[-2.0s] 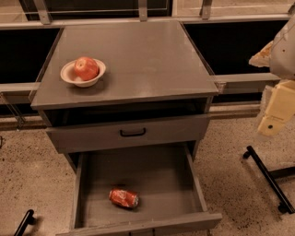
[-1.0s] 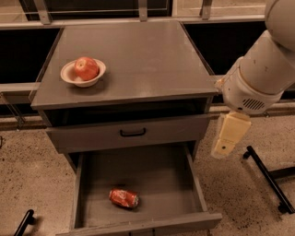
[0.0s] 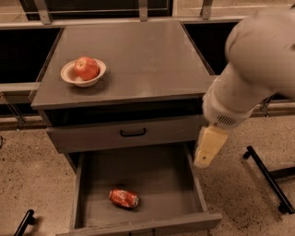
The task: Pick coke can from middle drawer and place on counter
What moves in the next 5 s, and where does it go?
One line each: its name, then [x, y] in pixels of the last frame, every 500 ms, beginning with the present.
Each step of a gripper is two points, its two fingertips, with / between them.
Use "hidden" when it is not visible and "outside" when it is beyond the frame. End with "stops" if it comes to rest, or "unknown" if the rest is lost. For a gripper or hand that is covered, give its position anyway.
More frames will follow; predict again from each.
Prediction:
robot gripper with yellow fingers: [200, 166]/[198, 151] [190, 180]/[188, 164] [186, 183]/[184, 167] [179, 188]/[178, 171] [162, 202]/[163, 181] [163, 203]/[164, 183] [155, 204]/[156, 184] [140, 207]/[142, 187] [125, 210]/[128, 190] [118, 213]/[122, 192] [112, 216]/[116, 195]

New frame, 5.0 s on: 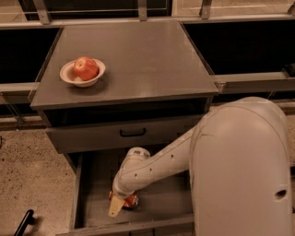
red coke can: [124, 198] [124, 198] [124, 198] [124, 199] [124, 201] [128, 199] [133, 197] [136, 195] [143, 192] [153, 186] [155, 184]
robot gripper with yellow fingers: [112, 216]/[116, 195] [109, 212]/[114, 192] [106, 214]/[112, 193] [108, 211]/[113, 193] [111, 208]/[115, 193] [116, 208]/[119, 190] [121, 208]/[124, 187] [123, 207]/[126, 185] [129, 205]/[130, 180] [139, 198]/[140, 173] [141, 196]/[142, 171]

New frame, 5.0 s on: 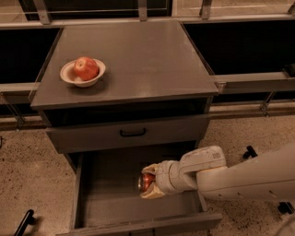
red coke can: [155, 184] [158, 169] [163, 133] [167, 107] [170, 80] [173, 60] [174, 51] [166, 56] [158, 59] [152, 62] [151, 63]
robot gripper with yellow fingers: [141, 196]/[142, 171] [143, 181]/[145, 156] [147, 144]/[149, 119] [152, 119]/[151, 96] [157, 94]/[152, 72] [162, 75]/[154, 53] [165, 68]/[154, 47] [157, 72]/[146, 52] [150, 74]/[139, 55] [145, 75]/[134, 56] [144, 74]/[134, 55]

